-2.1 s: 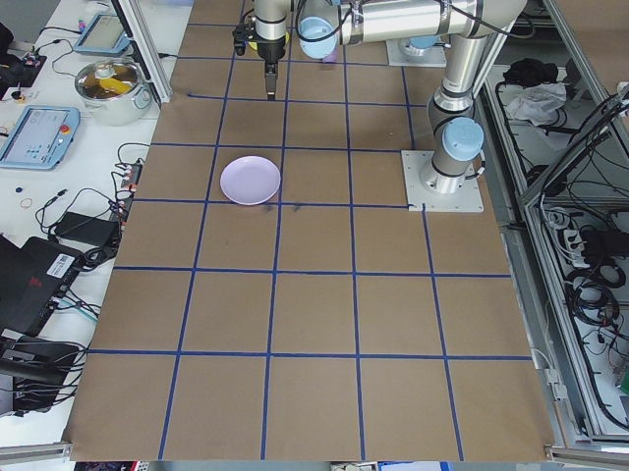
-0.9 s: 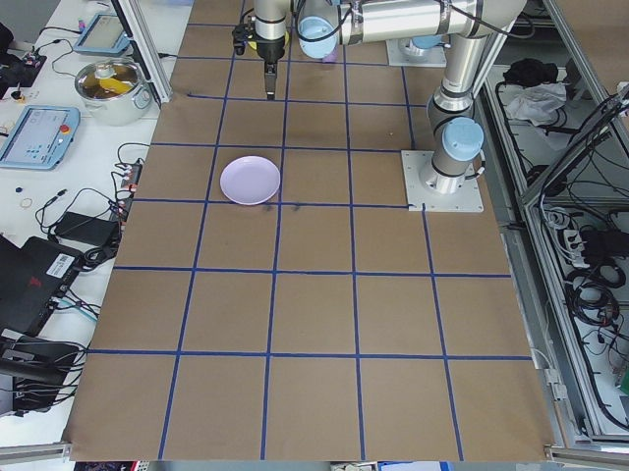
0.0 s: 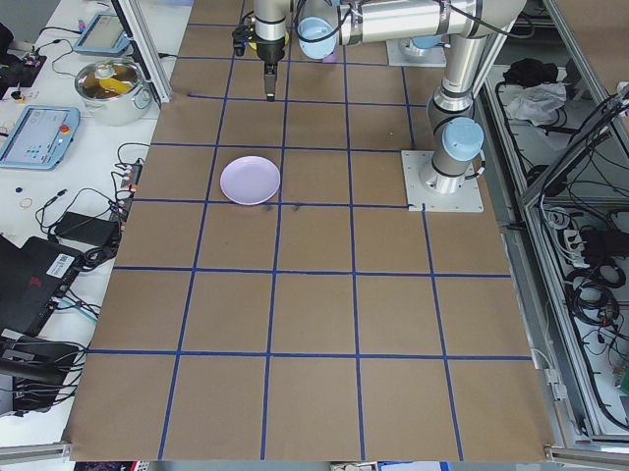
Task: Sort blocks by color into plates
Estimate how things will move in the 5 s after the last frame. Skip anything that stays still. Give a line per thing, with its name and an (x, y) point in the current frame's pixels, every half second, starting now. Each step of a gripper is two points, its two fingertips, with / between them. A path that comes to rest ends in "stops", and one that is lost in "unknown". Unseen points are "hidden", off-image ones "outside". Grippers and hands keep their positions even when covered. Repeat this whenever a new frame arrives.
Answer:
purple block: (329, 54) (323, 61) (316, 69) (313, 81) (317, 102) stops
left gripper: (270, 101)/(270, 97) (270, 101)/(270, 97) (270, 102)/(270, 98) (270, 102)/(270, 98) (270, 103)/(270, 99) (270, 104)/(270, 100) (269, 105)/(269, 101) (280, 98)/(279, 94) (293, 93)/(291, 90) (309, 94)/(306, 90) (315, 97)/(312, 92)
right gripper: outside outside outside (312, 83)/(315, 77) (316, 101)/(319, 94) (316, 80)/(319, 74) (316, 59)/(319, 53) outside outside outside outside

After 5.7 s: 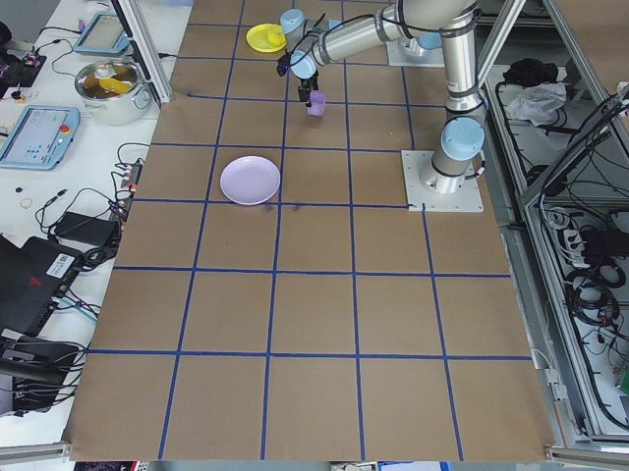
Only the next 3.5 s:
purple block: (316, 103) (316, 103) (311, 108) (292, 126) (273, 145) (258, 159) (250, 168) (242, 176)
left gripper: (309, 107)/(309, 99) (309, 106)/(309, 99) (304, 111)/(304, 104) (284, 129)/(284, 122) (264, 147)/(264, 140) (251, 158)/(251, 150) stops

